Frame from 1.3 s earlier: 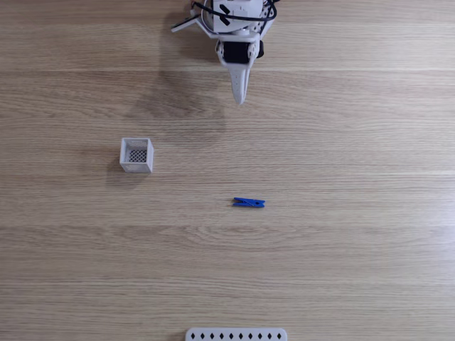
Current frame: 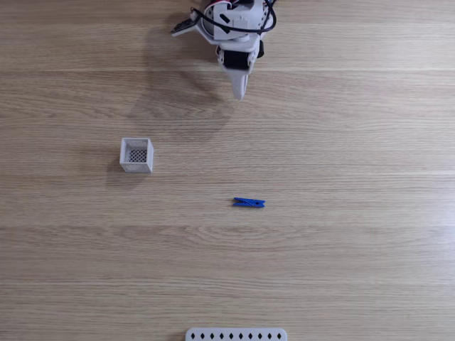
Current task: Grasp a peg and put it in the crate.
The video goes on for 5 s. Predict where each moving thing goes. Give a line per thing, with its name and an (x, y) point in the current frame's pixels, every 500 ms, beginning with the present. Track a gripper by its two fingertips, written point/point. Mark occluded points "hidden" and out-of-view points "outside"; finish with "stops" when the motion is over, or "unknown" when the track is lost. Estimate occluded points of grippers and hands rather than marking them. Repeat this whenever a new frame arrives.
blue clothes peg: (249, 202) (249, 202) (249, 202) (249, 202) (248, 204) (249, 203) (232, 190) (179, 167) (126, 147) (133, 148) (133, 155)
gripper: (242, 97)/(241, 97) (242, 128)/(242, 128) (244, 165)/(244, 165) (255, 192)/(254, 207) (254, 192)/(253, 209) (254, 190)/(253, 193) (244, 188)/(246, 190) (176, 156)/(179, 157) (128, 146)/(131, 148) (136, 146)/(139, 148) (136, 146)/(141, 149)

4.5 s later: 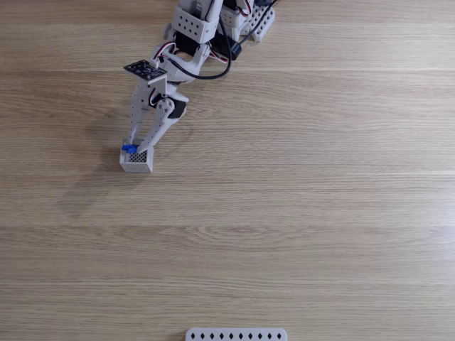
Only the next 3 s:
blue clothes peg: (133, 148) (133, 155) stops
gripper: (136, 146)/(139, 148) (136, 146)/(141, 149) (167, 144)/(167, 144) (230, 117)/(230, 117) (238, 106)/(238, 106) stops

